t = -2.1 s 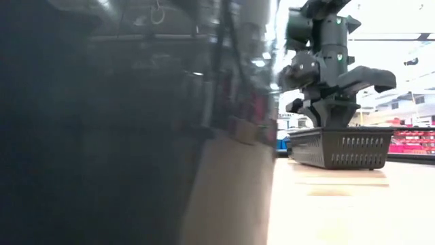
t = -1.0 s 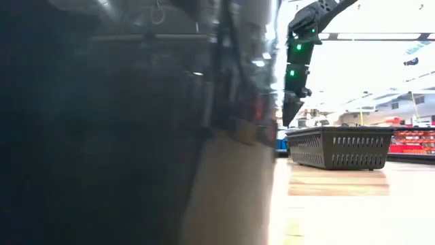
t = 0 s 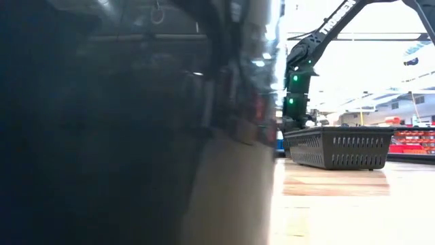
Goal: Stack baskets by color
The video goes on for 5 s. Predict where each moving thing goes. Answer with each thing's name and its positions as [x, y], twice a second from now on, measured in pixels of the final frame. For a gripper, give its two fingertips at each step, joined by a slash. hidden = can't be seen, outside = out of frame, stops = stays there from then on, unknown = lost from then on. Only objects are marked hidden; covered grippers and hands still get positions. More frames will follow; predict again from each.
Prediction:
black slotted plastic basket: [304, 148] [303, 146] [307, 116] [325, 99] [341, 113] [338, 115] [336, 116] [334, 125] [334, 133] [335, 139] [335, 143]
robot's right gripper: [289, 149]/[293, 148] [300, 149]/[300, 149] [305, 117]/[305, 117] [338, 97]/[338, 97] [363, 117]/[362, 117] [369, 116]/[362, 116] [353, 114]/[349, 113] [351, 120]/[344, 118] [357, 121]/[349, 119] [337, 96]/[328, 93] [341, 70]/[335, 69]

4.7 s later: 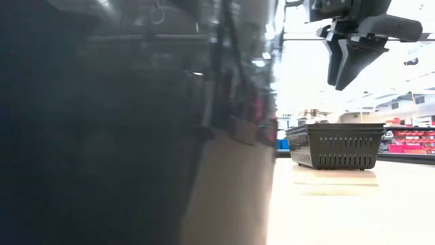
robot's left gripper: [106, 23]/[105, 22] [107, 23]/[105, 22] [107, 23]/[105, 22] [107, 23]/[105, 22] [107, 23]/[105, 22] [108, 53]/[107, 52] [108, 51]/[107, 50] stops
robot's right gripper: [340, 90]/[332, 87] [347, 70]/[341, 71] [355, 65]/[348, 71] [363, 62]/[355, 69] [359, 61]/[351, 69] [363, 58]/[354, 65] stops

